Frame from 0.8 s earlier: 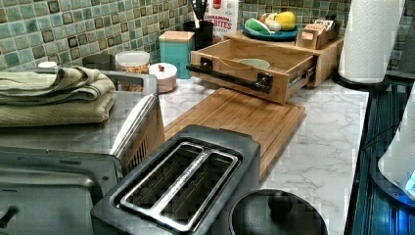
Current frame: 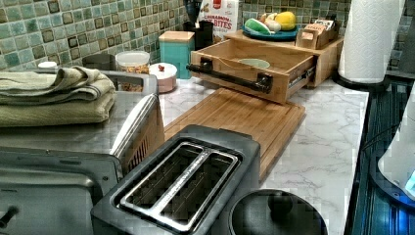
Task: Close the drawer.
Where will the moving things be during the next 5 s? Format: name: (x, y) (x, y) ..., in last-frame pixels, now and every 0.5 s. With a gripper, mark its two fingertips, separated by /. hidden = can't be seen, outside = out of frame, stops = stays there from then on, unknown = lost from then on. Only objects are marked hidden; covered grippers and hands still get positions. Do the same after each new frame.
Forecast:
wooden drawer with black handle: (253, 68) (253, 68) (253, 68) (253, 68) (253, 68) (253, 68) (255, 67) (262, 63) (271, 58) (279, 55) (279, 55)
black robot gripper: (193, 21)/(196, 21) (188, 48)/(192, 48) (184, 75)/(187, 75) (193, 89)/(197, 88) (196, 96)/(200, 95) (204, 93)/(208, 93) (217, 90)/(221, 90) (227, 84)/(230, 84) (239, 76)/(243, 76) (249, 71)/(253, 71) (249, 71)/(253, 71)

